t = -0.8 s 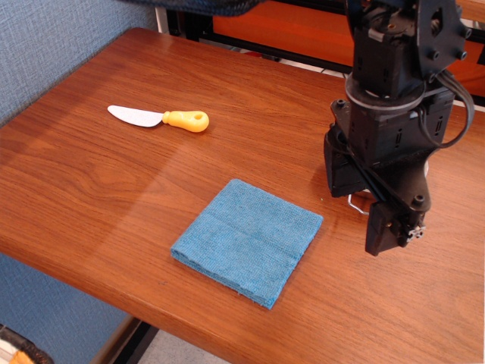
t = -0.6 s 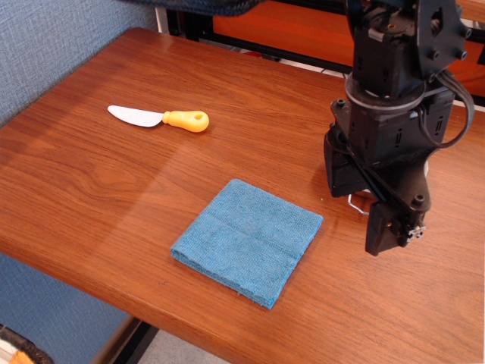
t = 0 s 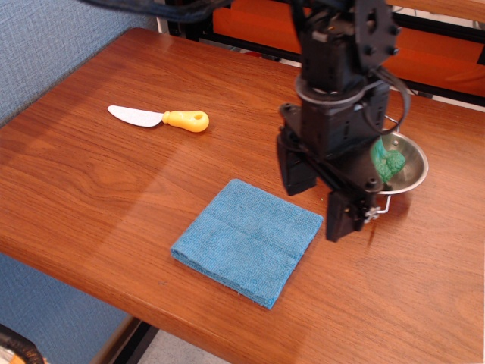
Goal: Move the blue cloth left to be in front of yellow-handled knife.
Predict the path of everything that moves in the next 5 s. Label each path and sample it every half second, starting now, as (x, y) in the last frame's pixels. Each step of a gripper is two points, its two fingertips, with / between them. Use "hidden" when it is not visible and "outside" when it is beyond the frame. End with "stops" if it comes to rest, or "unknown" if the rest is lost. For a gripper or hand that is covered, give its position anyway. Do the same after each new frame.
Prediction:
blue cloth: (249, 240) (248, 240) (244, 237) (227, 230) (177, 200) (131, 173) (98, 169) (77, 172) stops
black robot gripper: (296, 192)/(335, 239) (241, 196)/(282, 238) (225, 219)/(264, 257) (202, 223)/(239, 257) (153, 195)/(188, 222) (109, 169)/(142, 192) (77, 166)/(109, 187) (53, 165)/(87, 187) (51, 121)/(91, 144) (100, 76)/(143, 96) (149, 53)/(192, 68)

